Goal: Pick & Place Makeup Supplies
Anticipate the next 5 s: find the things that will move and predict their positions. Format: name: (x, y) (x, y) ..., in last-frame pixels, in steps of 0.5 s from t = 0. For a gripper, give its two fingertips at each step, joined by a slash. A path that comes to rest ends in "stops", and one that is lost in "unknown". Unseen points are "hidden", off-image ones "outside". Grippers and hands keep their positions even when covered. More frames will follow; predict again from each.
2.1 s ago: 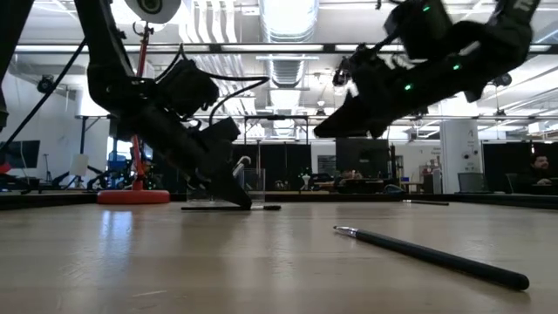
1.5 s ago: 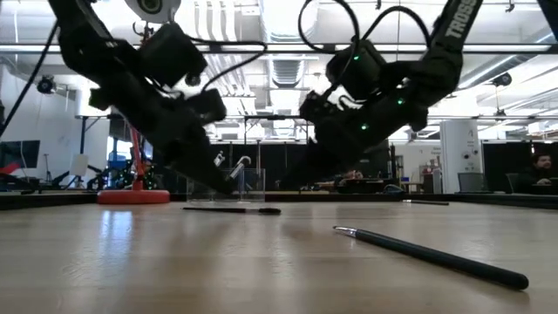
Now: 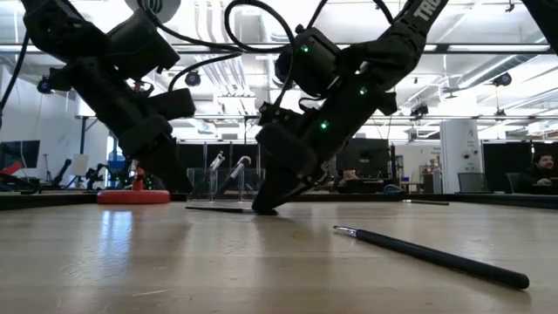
black makeup brush with fluffy bristles: (232, 210) (224, 211) (218, 212) (218, 211) (220, 210) (220, 211) (218, 211) (215, 211) (213, 212) (210, 212) (206, 212)
robot's left gripper: (187, 189)/(187, 189) (188, 188)/(188, 188) (187, 185)/(187, 186) (185, 185)/(184, 185) (193, 204)/(191, 206) (207, 203)/(205, 207) (204, 206)/(201, 210) stops
robot's right gripper: (255, 210)/(262, 210) (261, 214)/(262, 214) (258, 209)/(258, 209) (251, 193)/(252, 193) (248, 190)/(248, 190) (265, 198)/(266, 196) (264, 207)/(264, 204) (266, 207)/(266, 206) (267, 208)/(266, 201) (264, 216)/(264, 213) (261, 206)/(261, 206)

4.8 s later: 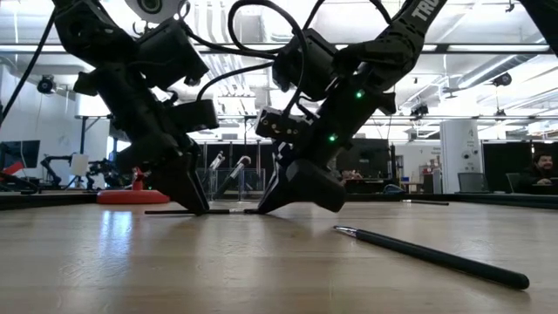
black makeup brush with fluffy bristles: (205, 212) (207, 211) (207, 211) (207, 211) (209, 212) (207, 212) (203, 212) (199, 212) (191, 212) (193, 212) (196, 212)
robot's left gripper: (202, 208)/(198, 212) (209, 200)/(206, 204) (203, 204)/(200, 208) (193, 224)/(191, 227) (191, 227)/(191, 227) (196, 209)/(196, 209) (200, 204)/(199, 204) (200, 204)/(200, 204) (198, 205)/(198, 205) (204, 196)/(204, 196) (205, 195)/(205, 195)
robot's right gripper: (261, 211)/(261, 211) (258, 200)/(258, 200) (257, 189)/(257, 188) (261, 202)/(260, 196) (260, 207)/(259, 200) (260, 207)/(260, 202) (258, 205)/(258, 201) (257, 214)/(256, 209) (245, 217)/(245, 217) (246, 208)/(246, 208) (245, 197)/(245, 197)

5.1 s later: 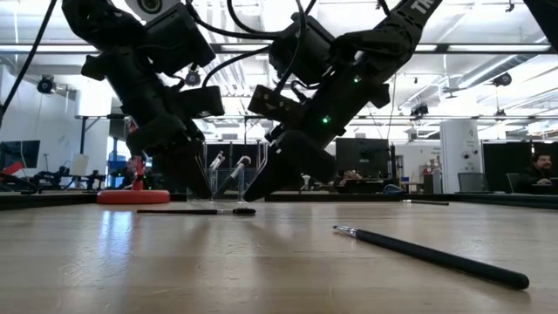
black makeup brush with fluffy bristles: (196, 212) (196, 212) (192, 212) (186, 207) (172, 184) (169, 184) (167, 182) (173, 180) (194, 156) (218, 102) (239, 60)
robot's left gripper: (205, 195)/(205, 195) (201, 198)/(201, 198) (185, 190)/(185, 190) (172, 185)/(170, 186) (187, 178)/(185, 179) (185, 179)/(183, 178) (188, 178)/(187, 177) (171, 209)/(170, 210) (209, 177)/(209, 177) (245, 92)/(245, 92) (257, 75)/(257, 75)
robot's right gripper: (244, 197)/(244, 197) (241, 214)/(242, 207) (242, 211)/(242, 211) (238, 201)/(238, 201) (227, 173)/(227, 173) (227, 172)/(227, 172) (223, 168)/(223, 168) (222, 164)/(222, 164) (264, 119)/(265, 118) (285, 53)/(286, 67) (247, 29)/(252, 45)

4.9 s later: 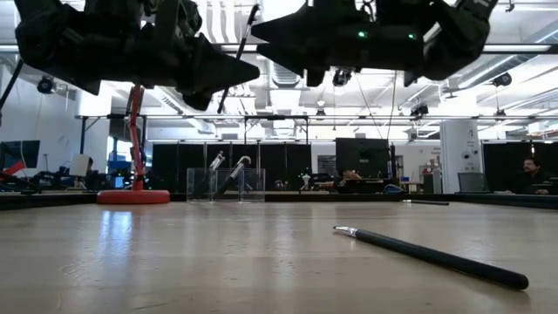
black makeup brush with fluffy bristles: (238, 58) (242, 65) (252, 78) (273, 113) (265, 139) (266, 147) (265, 151) (267, 152) (267, 155) (266, 160) (264, 165)
robot's left gripper: (257, 74)/(257, 74) (257, 79)/(257, 79) (243, 92)/(244, 88) (224, 92)/(224, 89) stops
robot's right gripper: (252, 31)/(256, 47) (239, 30)/(242, 36) (254, 54)/(254, 55) (285, 89)/(285, 89) (265, 124)/(265, 124) (266, 132)/(267, 132) (265, 136)/(268, 137) (266, 140)/(270, 142) (278, 131)/(279, 132) (284, 130)/(284, 130) (277, 138)/(277, 138)

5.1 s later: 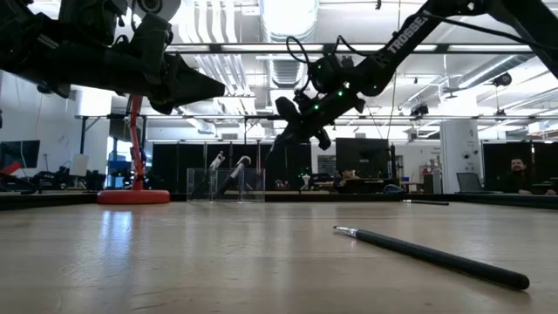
black makeup brush with fluffy bristles: (264, 166) (261, 171) (257, 176) (254, 181) stops
robot's left gripper: (223, 92)/(223, 89) (223, 92)/(223, 89) (222, 96)/(223, 93) (222, 97)/(222, 96) (223, 110)/(223, 110) (232, 119)/(232, 119) stops
robot's right gripper: (276, 142)/(276, 142) (275, 150)/(276, 151) (280, 142)/(284, 144) (330, 137)/(330, 137) (391, 153)/(391, 153) (423, 195)/(429, 194) (417, 193)/(423, 193) (418, 194)/(424, 193) (421, 201)/(426, 201) (419, 207)/(425, 206) (394, 191)/(399, 189)

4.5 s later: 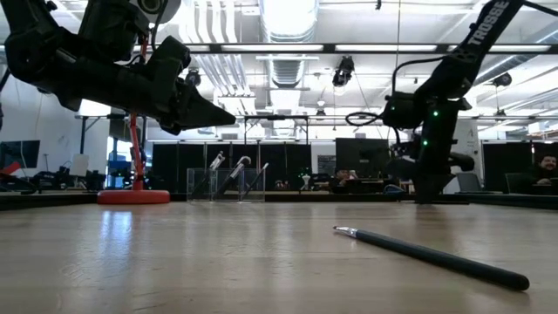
slim black makeup brush: (434, 202) (434, 202) (434, 202) (422, 194) (381, 152) (323, 80) (301, 60) (283, 59) (265, 80) (249, 125) (243, 152)
robot's left gripper: (233, 121)/(233, 121) (233, 121)/(233, 121) (233, 121)/(233, 121) (233, 120)/(233, 120) (243, 114)/(243, 112) (280, 82)/(282, 73) (293, 47)/(294, 35) (296, 43)/(297, 39) (273, 72)/(274, 71) (255, 118)/(256, 118) (263, 143)/(264, 143)
robot's right gripper: (419, 207)/(425, 206) (394, 191)/(399, 189) (402, 212)/(405, 210) (396, 196)/(396, 196) (351, 136)/(351, 136) (316, 39)/(316, 40) (292, 13)/(292, 13) (283, 6)/(283, 6) (299, 38)/(300, 43) (313, 72)/(313, 72) (314, 71)/(314, 71)

